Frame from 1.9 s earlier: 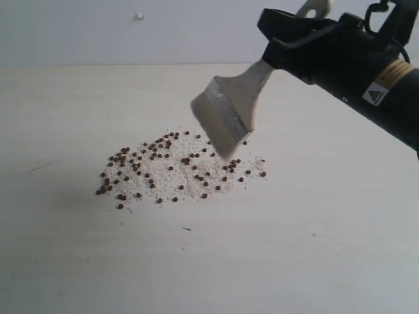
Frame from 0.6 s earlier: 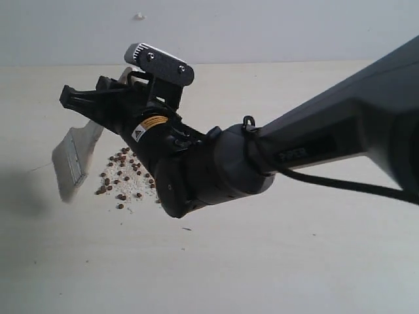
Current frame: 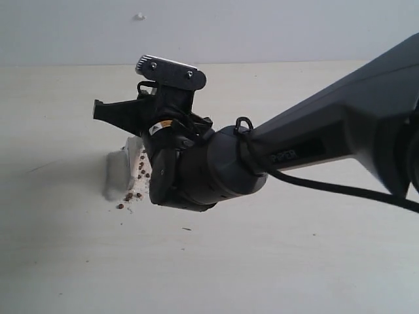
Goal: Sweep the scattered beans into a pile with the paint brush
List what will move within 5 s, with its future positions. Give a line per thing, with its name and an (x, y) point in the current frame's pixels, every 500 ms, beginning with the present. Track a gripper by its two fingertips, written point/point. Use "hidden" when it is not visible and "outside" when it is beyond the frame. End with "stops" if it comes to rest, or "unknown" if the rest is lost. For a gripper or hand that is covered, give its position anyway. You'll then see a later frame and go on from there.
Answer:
wooden paint brush: (131, 150) (164, 141) (164, 134) (136, 95) (113, 114) (139, 122) (172, 118) (173, 108) (147, 69) (109, 145) (135, 161)
brown beans with white grains: (182, 167) (194, 167) (194, 167) (194, 167) (194, 167) (196, 167) (202, 167) stops
robot's right gripper: (143, 99)/(149, 100) (182, 95)/(188, 96) (165, 80)/(171, 81) (142, 38)/(149, 40) (122, 60)/(128, 62) (154, 77)/(160, 79) (188, 70)/(193, 71) (191, 54)/(197, 55) (148, 6)/(155, 7) (103, 75)/(111, 75) (98, 122)/(105, 120)

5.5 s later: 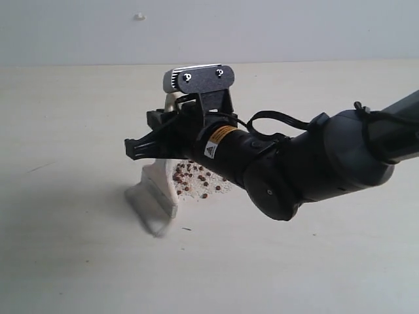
wooden paint brush: (160, 177) (180, 161) (201, 134) (253, 113) (293, 145) (263, 145) (242, 139) (234, 132) (253, 111) (267, 106) (240, 105)
robot's right gripper: (149, 119)/(155, 118) (182, 105)/(188, 103) (171, 70)/(177, 69) (269, 49)/(276, 48) (300, 86)/(307, 86) (250, 84)/(256, 84) (221, 80)/(227, 80) (228, 71)/(235, 70) (236, 50)/(243, 49) (275, 55)/(281, 55) (230, 52)/(235, 52)

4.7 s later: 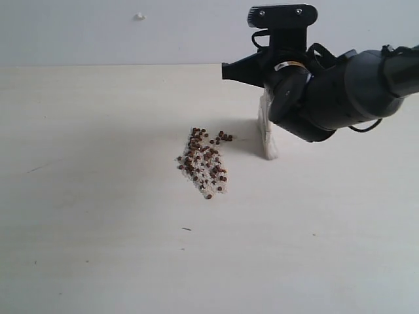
wooden paint brush: (269, 110) (231, 105) (213, 102) (225, 90) (283, 101) (303, 116) (303, 113) (302, 110) (302, 79) (252, 106) (247, 145)
robot's right gripper: (262, 54)/(268, 53) (218, 54)/(223, 54) (203, 56)/(208, 55) (206, 32)/(212, 31) (275, 37)/(282, 36) (288, 42)/(296, 41) (264, 63)/(271, 62) (290, 28)/(297, 27) outside (225, 60)/(227, 57) (212, 106)/(213, 102)

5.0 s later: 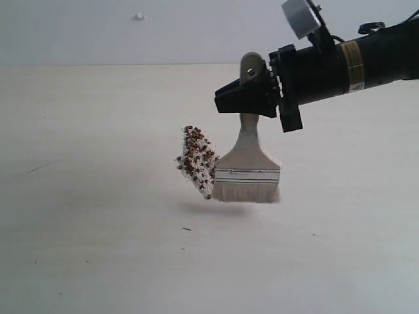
wooden paint brush: (247, 145) (223, 165) (212, 147) (209, 134) (208, 122) (205, 88) (204, 64) (203, 70) (196, 78) (192, 85) (193, 89)
robot's right gripper: (212, 106)/(213, 102) (186, 129)/(186, 126) (178, 113)/(178, 110) (174, 102)/(174, 99) (174, 84)/(174, 81) (171, 63)/(171, 59) (186, 17)/(187, 13) (175, 41)/(176, 38) (165, 44)/(166, 41) (164, 56)/(165, 53) (166, 56)/(167, 54)

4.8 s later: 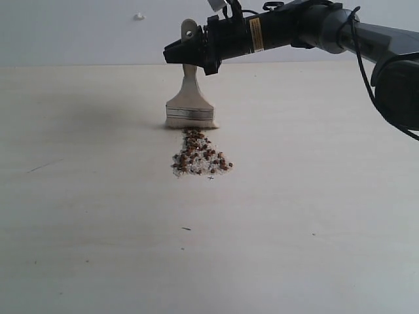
wooden paint brush: (191, 88) (196, 90) (201, 93) (208, 74) (220, 77) (224, 75) (200, 85) (185, 91) (186, 89) (187, 86) (218, 72)
robot's right gripper: (164, 58)/(165, 55) (175, 51)/(176, 49) (178, 50)/(179, 49) (187, 36)/(188, 35) (195, 28)/(196, 25) (202, 59)/(203, 55) (172, 55)/(172, 51) (155, 69)/(155, 65) (155, 68)/(156, 65) (157, 54)/(157, 50) (191, 18)/(192, 17)

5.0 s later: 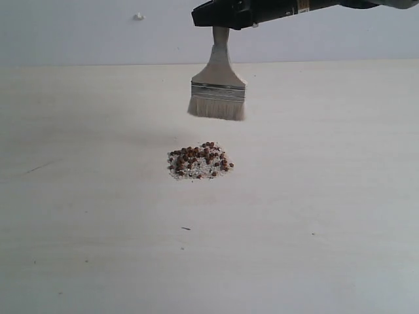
wooden paint brush: (218, 72) (253, 82) (258, 100) (263, 118) (253, 130) (247, 132) (244, 134) (246, 132) (256, 123) (300, 91) (349, 85)
robot's right gripper: (191, 18)/(192, 17) (228, 23)/(232, 22) (269, 38)/(274, 38) (272, 61)/(278, 61) (254, 74)/(260, 74) (247, 77)/(253, 78) (243, 80)/(249, 80) (245, 76)/(251, 76) (254, 68)/(260, 68) (301, 27)/(307, 27) (320, 15)/(326, 13)

